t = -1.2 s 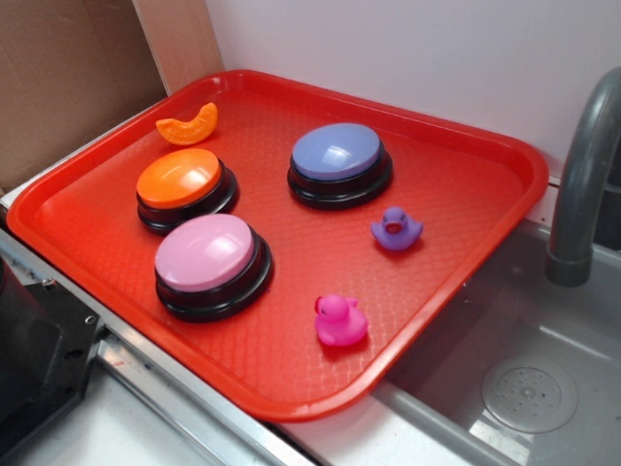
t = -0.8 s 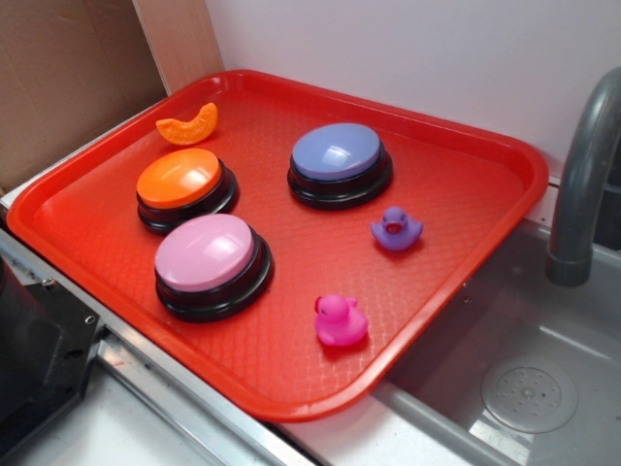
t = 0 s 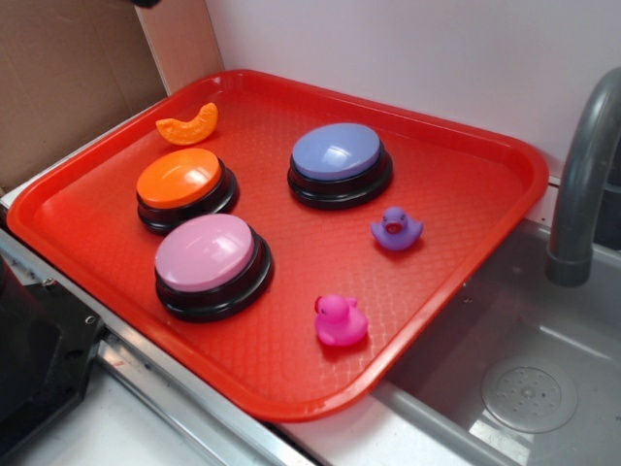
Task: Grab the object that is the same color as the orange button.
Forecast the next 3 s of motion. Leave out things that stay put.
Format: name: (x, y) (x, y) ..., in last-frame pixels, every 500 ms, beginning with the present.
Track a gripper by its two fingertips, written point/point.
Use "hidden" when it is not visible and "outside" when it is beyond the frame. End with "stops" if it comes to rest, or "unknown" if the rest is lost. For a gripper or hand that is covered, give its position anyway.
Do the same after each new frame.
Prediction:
robot's right gripper: outside/(147, 6) (156, 50)/(167, 70) (143, 58)/(150, 80) (126, 59)/(133, 92) (160, 102)/(166, 130) (181, 127)/(186, 153) (192, 142)/(197, 156)

